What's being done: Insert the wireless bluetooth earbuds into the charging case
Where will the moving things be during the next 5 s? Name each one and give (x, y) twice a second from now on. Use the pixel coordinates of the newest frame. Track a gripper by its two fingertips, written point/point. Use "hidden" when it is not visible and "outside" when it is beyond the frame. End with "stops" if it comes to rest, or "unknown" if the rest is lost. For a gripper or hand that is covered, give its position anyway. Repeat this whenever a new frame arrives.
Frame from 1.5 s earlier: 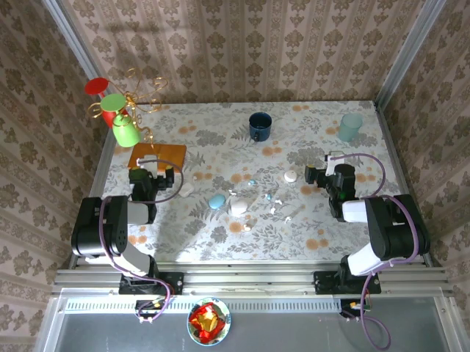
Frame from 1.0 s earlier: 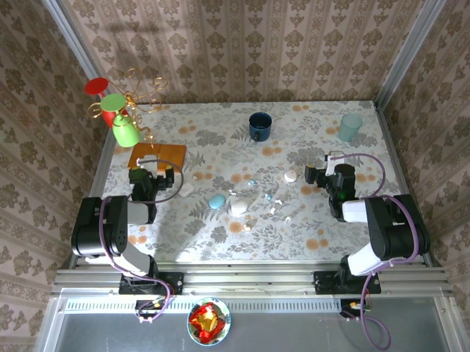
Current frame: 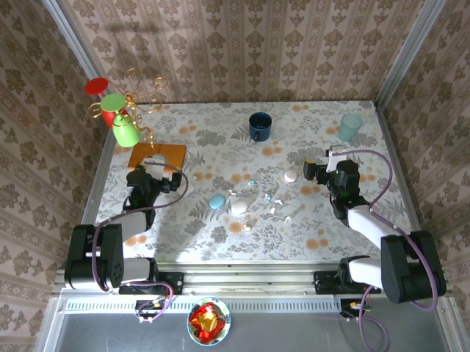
white charging case: (239, 208) (239, 208) (239, 208) hidden hidden hidden (247, 191) (248, 188) (250, 182) (253, 172) (254, 168)
robot's left gripper: (151, 162)/(176, 168) (193, 170)/(210, 189) (225, 178)/(236, 202) (231, 194)/(240, 215) (238, 198)/(243, 212) (240, 201)/(243, 210) (244, 189)/(247, 198) (248, 184)/(251, 193) (248, 178)/(255, 195) (244, 168)/(256, 192) (246, 166)/(254, 183)
robot's right gripper: (309, 160)/(335, 159) (306, 160)/(331, 162) (279, 179)/(296, 185) (272, 181)/(289, 187) (273, 183)/(290, 190) (273, 184)/(291, 191) (264, 182)/(272, 190) (252, 184)/(255, 188) (253, 183)/(254, 186) (261, 165)/(261, 168) (261, 163)/(260, 167)

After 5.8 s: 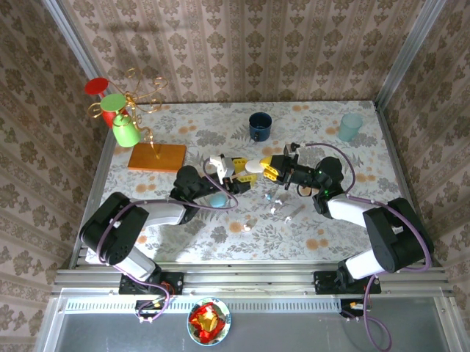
robot's left gripper: (252, 164)/(257, 176) (253, 164)/(257, 176) (254, 166)/(257, 173) (254, 168)/(257, 176) (254, 171)/(256, 178) (255, 172)/(257, 180) (254, 170)/(256, 178) (254, 171)/(256, 178) (253, 173)/(255, 181) (252, 175)/(254, 182) (249, 172)/(251, 179)
robot's right gripper: (261, 162)/(260, 166) (262, 162)/(261, 166) (262, 161)/(261, 166) (266, 157)/(272, 162) (261, 179)/(276, 161) (261, 180)/(277, 161) (261, 176)/(279, 158) (261, 176)/(279, 157) (261, 169)/(280, 151) (259, 154)/(279, 139) (254, 181)/(269, 158)

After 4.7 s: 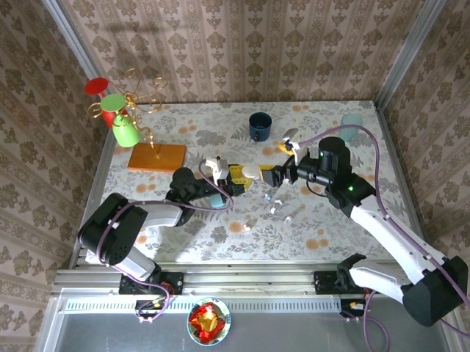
white charging case: (251, 172) (251, 171) (249, 171) (248, 169) (238, 169) (233, 169) (232, 169) (232, 169) (226, 165) stops
robot's left gripper: (249, 172)/(252, 179) (248, 172)/(251, 179) (247, 171)/(250, 179) (247, 172)/(249, 180) (236, 170)/(238, 177) (230, 171)/(233, 178) (230, 171)/(233, 179) (230, 171)/(233, 178) (224, 168)/(228, 175) stops
robot's right gripper: (260, 166)/(278, 146) (252, 182)/(267, 160) (255, 170)/(272, 150) (257, 155)/(277, 139) (280, 159)/(301, 155) (281, 187)/(297, 187) (272, 201)/(284, 204) (268, 201)/(280, 205) (267, 198)/(278, 202) (267, 190)/(277, 193) (266, 182)/(277, 185)

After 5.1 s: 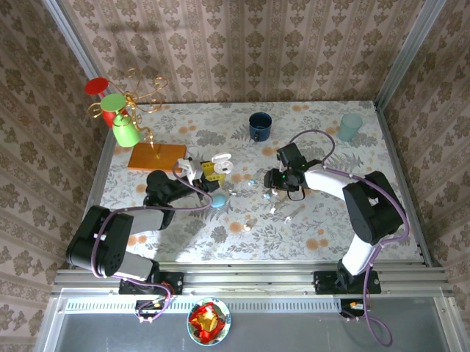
white charging case: (222, 164) (211, 161) (206, 161) (206, 161) (210, 163) (217, 166) (223, 170) stops
white earbud: (274, 192) hidden hidden hidden hidden hidden (244, 183) (239, 181) (232, 179) (230, 178) (227, 175)
robot's left gripper: (221, 167)/(224, 174) (211, 165)/(215, 172) (203, 164)/(208, 170) (203, 164)/(208, 171) (203, 164)/(208, 171) (210, 167)/(214, 174) (221, 172)/(225, 179) (224, 175)/(227, 183) (226, 176)/(228, 184) (226, 176)/(228, 184) (222, 173)/(225, 180)
robot's right gripper: (267, 182)/(279, 184) (270, 182)/(281, 179) (271, 187)/(281, 183) (273, 190)/(280, 187) (276, 190)/(279, 188) (271, 186)/(275, 185) (249, 181)/(252, 180) (234, 175)/(236, 173) (232, 175)/(234, 173) (230, 177)/(237, 171) (249, 183)/(260, 175)

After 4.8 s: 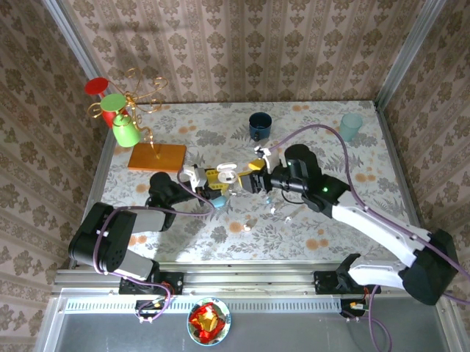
white charging case: (227, 174) (219, 168) (214, 164) (214, 164) (213, 163) (213, 163) (213, 163) (218, 167) (229, 175) stops
white earbud: (230, 177) (222, 171) (218, 167) (217, 167) (217, 167) (217, 166) (217, 167) (222, 170) (232, 178) (234, 179) hidden
white earbud: (247, 227) (247, 227) (247, 227) (247, 227) (247, 227) (246, 227) (246, 226) (250, 220) (254, 191) hidden hidden
robot's left gripper: (225, 175)/(227, 183) (216, 169)/(219, 176) (211, 166)/(215, 173) (210, 165)/(214, 172) (211, 166)/(214, 172) (211, 166)/(214, 172) (211, 166)/(214, 172) (215, 168)/(218, 175) (227, 177)/(230, 184) stops
robot's right gripper: (239, 175)/(249, 166) (259, 202)/(272, 198) (252, 226)/(261, 229) (243, 232)/(251, 235) (244, 228)/(250, 231) (244, 221)/(250, 223) (244, 223)/(248, 225) (251, 219)/(254, 220) (256, 187)/(259, 187) (241, 174)/(245, 173) (231, 175)/(235, 174)

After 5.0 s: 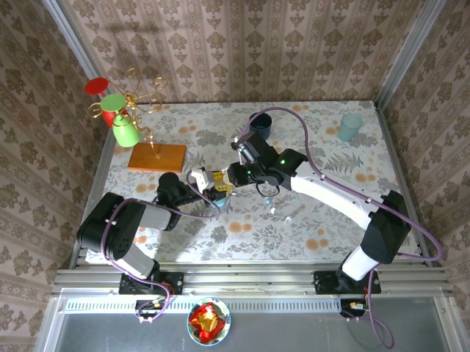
white charging case: (231, 176) hidden hidden (230, 175) (230, 175) (229, 173) (227, 170) (227, 167) (229, 167) (234, 167) (251, 165)
robot's left gripper: (229, 177)/(232, 185) (229, 177)/(232, 185) (229, 177)/(232, 184) (229, 177)/(232, 184) (228, 177)/(231, 184) (227, 175)/(230, 183) (226, 172)/(229, 180) (225, 164)/(228, 171) (229, 165)/(232, 172) (229, 162)/(235, 177) (222, 164)/(235, 186)
robot's right gripper: (231, 175)/(235, 174) (229, 178)/(233, 177) (226, 178)/(234, 176) (229, 177)/(238, 175) (227, 163)/(235, 161) (224, 162)/(231, 160) (228, 167)/(243, 166) (233, 164)/(241, 172) (231, 161)/(235, 167) (233, 162)/(235, 165) (266, 161)/(269, 164)

